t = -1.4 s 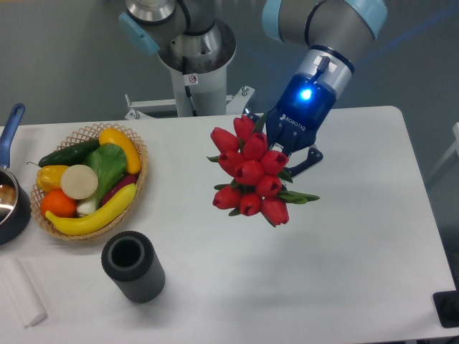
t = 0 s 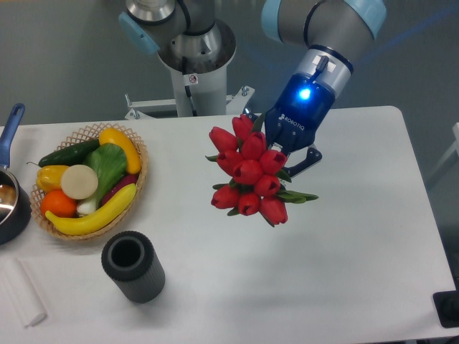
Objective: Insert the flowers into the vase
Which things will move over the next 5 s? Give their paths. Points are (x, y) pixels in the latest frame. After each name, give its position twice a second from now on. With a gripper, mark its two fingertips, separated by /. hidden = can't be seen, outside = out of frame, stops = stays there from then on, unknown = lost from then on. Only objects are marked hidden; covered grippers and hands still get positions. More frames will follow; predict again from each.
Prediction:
red tulip bouquet: (252, 172) (251, 169) (250, 167) (219, 153) (176, 149) (130, 151) (105, 153) (98, 161) (102, 179) (109, 198) (119, 219)
gripper: (258, 192)/(246, 184) (264, 190)/(251, 183) (254, 192)/(243, 185) (228, 183)/(218, 174) (176, 185)/(167, 174) (125, 182)/(119, 171) (99, 185)/(95, 173) (93, 192)/(89, 180) (101, 207)/(96, 195) (102, 219)/(98, 206) (112, 236)/(107, 224)

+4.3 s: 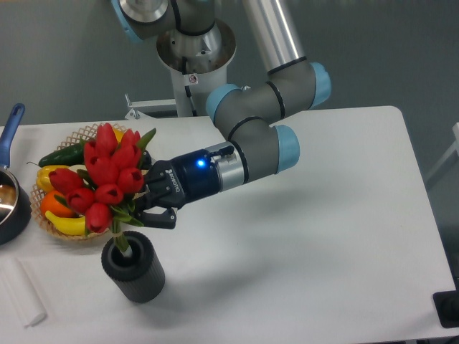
red tulip bouquet: (105, 189) (115, 210) (123, 227) (122, 234) (122, 240) (115, 247) (109, 252) stops
gripper: (100, 214)/(95, 201) (107, 227)/(103, 215) (116, 245)/(112, 232) (119, 251)/(115, 239) (119, 257)/(114, 243) (122, 262)/(113, 238) (133, 270)/(117, 230) (145, 265)/(125, 222) (205, 245)/(176, 209) (287, 200)/(244, 175) (324, 161)/(278, 147)

